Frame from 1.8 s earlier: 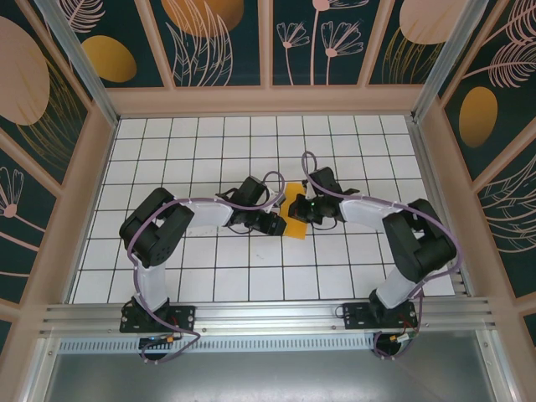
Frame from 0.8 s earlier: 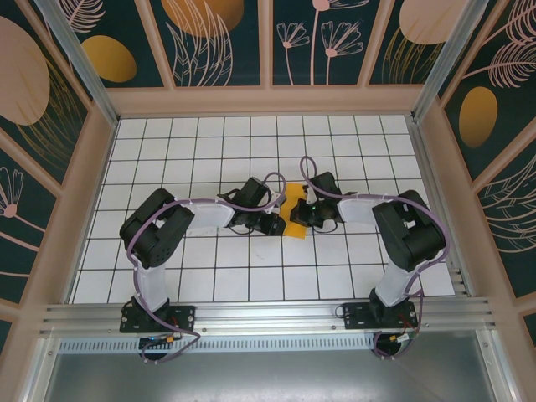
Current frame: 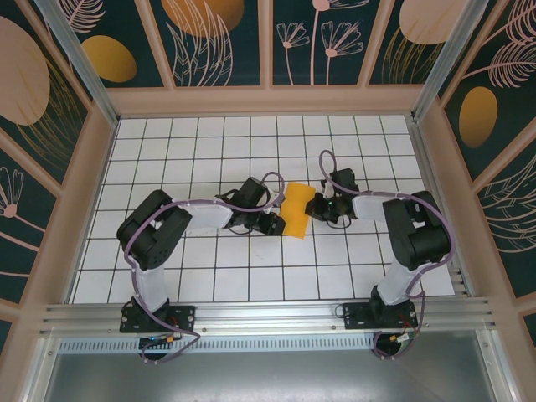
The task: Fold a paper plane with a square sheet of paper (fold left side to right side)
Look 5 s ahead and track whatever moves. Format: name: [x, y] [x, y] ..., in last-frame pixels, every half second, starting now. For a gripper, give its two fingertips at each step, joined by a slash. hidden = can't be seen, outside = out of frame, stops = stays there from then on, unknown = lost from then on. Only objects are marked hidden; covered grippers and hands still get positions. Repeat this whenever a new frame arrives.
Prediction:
orange folded paper: [296, 209] [296, 209] [296, 209] [296, 208] [295, 207] [304, 180] [286, 149] [275, 145] [268, 143] [252, 163] [252, 198]
robot's left gripper: [278, 227]/[283, 229] [269, 201]/[281, 205] [281, 210]/[287, 211] [280, 206]/[280, 206] [277, 204]/[279, 204] [237, 178]/[258, 177] [248, 168]/[256, 165] [260, 170]/[262, 170] [260, 169]/[260, 169] [240, 176]/[240, 176] [257, 207]/[258, 207]
robot's right gripper: [306, 211]/[307, 212] [317, 189]/[326, 193] [317, 201]/[325, 205] [311, 201]/[319, 205] [294, 207]/[300, 211] [303, 189]/[303, 189] [293, 152]/[294, 152] [278, 153]/[278, 153] [288, 153]/[290, 153] [354, 167]/[369, 176] [367, 177]/[381, 187]

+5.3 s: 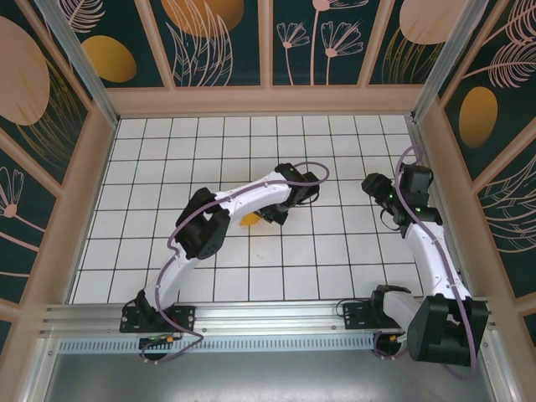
robot's left gripper: [258, 215]/[261, 216] [268, 201]/[287, 210] [225, 181]/[249, 178] [224, 198]/[245, 192] [219, 200]/[241, 194] [217, 206]/[238, 200] [219, 207]/[240, 201] [219, 208]/[240, 201] [229, 215]/[246, 209] [236, 214]/[250, 208] [242, 211]/[251, 207]
robot's right gripper: [368, 181]/[382, 192] [353, 185]/[365, 194] [296, 195]/[309, 202] [272, 186]/[292, 193] [260, 184]/[281, 190] [249, 184]/[271, 187] [252, 179]/[272, 182] [250, 184]/[269, 187] stops

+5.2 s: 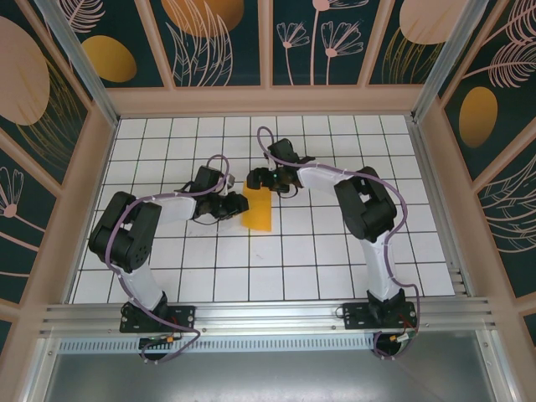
robot's left gripper: [244, 210]/[248, 208] [246, 208]/[247, 208] [248, 210]/[249, 209] [249, 210]/[249, 210] [248, 211]/[249, 210] [234, 201]/[243, 196] [250, 185]/[256, 182] [256, 195]/[262, 193] stops
robot's right gripper: [251, 185]/[270, 187] [268, 188]/[287, 186] [250, 241]/[266, 224] [245, 234]/[256, 218] [250, 221]/[251, 221] [251, 222]/[252, 222] [251, 223]/[251, 222] [250, 223]/[250, 223] [250, 218]/[250, 218] [254, 216]/[255, 216] [259, 213]/[259, 213]

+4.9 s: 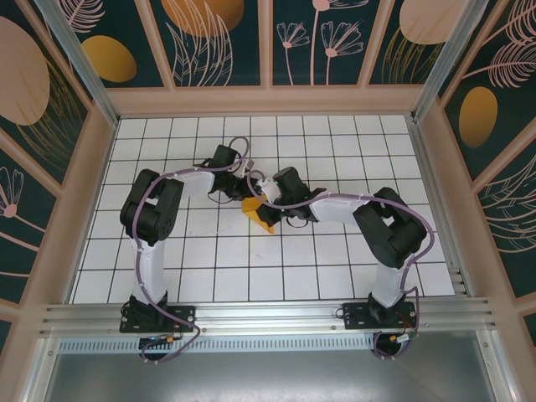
robot's left gripper: [257, 195]/[263, 194] [257, 195]/[263, 194] [257, 195]/[263, 194] [257, 195]/[263, 194] [257, 195]/[263, 194] [256, 195]/[264, 193] [247, 180]/[253, 177] [254, 202]/[259, 200] [254, 208]/[259, 206] stops
robot's right gripper: [258, 213]/[258, 213] [262, 213]/[263, 213] [265, 213]/[265, 213] [265, 212]/[265, 212] [265, 211]/[265, 211] [265, 212]/[265, 212] [265, 212]/[265, 212] [265, 212]/[265, 212] [265, 212]/[265, 212] [265, 212]/[265, 212] [270, 196]/[276, 194]

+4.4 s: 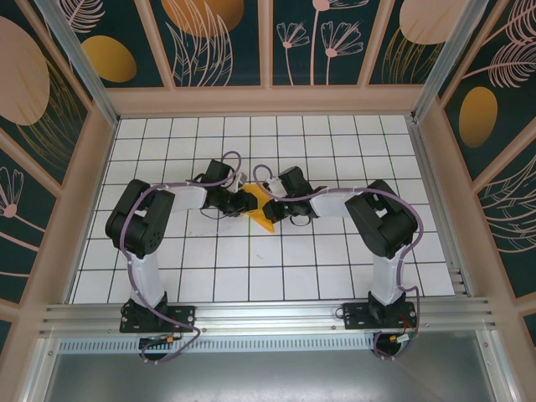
robot's left gripper: [252, 210]/[258, 208] [252, 211]/[258, 209] [252, 211]/[258, 209] [252, 211]/[258, 209] [252, 211]/[258, 209] [252, 211]/[258, 209] [252, 210]/[258, 208] [252, 210]/[257, 208] [251, 210]/[257, 208] [257, 216]/[263, 214] [263, 218]/[268, 216]
robot's right gripper: [265, 212]/[265, 212] [270, 197]/[276, 195] [258, 220]/[262, 219] [257, 223]/[261, 222] [260, 227]/[264, 226] [264, 230]/[266, 230] [274, 238]/[276, 238] [264, 225]/[265, 225] [267, 229]/[268, 229] stops

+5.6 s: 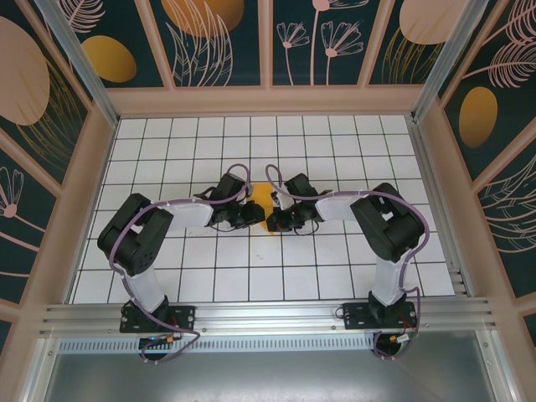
robot's left gripper: [260, 220]/[265, 219] [261, 220]/[263, 219] [254, 216]/[257, 215] [242, 205]/[245, 203] [227, 190]/[236, 185] [228, 205]/[239, 199] [233, 206]/[244, 200] [244, 210]/[254, 204] [253, 203]/[257, 201] stops
robot's right gripper: [268, 229]/[268, 229] [268, 229]/[268, 229] [268, 229]/[268, 229] [268, 229]/[268, 229] [268, 228]/[268, 228] [269, 210]/[275, 210] [269, 207]/[270, 207] [272, 206]/[273, 206] [272, 207]/[274, 207] [272, 201]/[284, 199] [261, 225]/[274, 219]

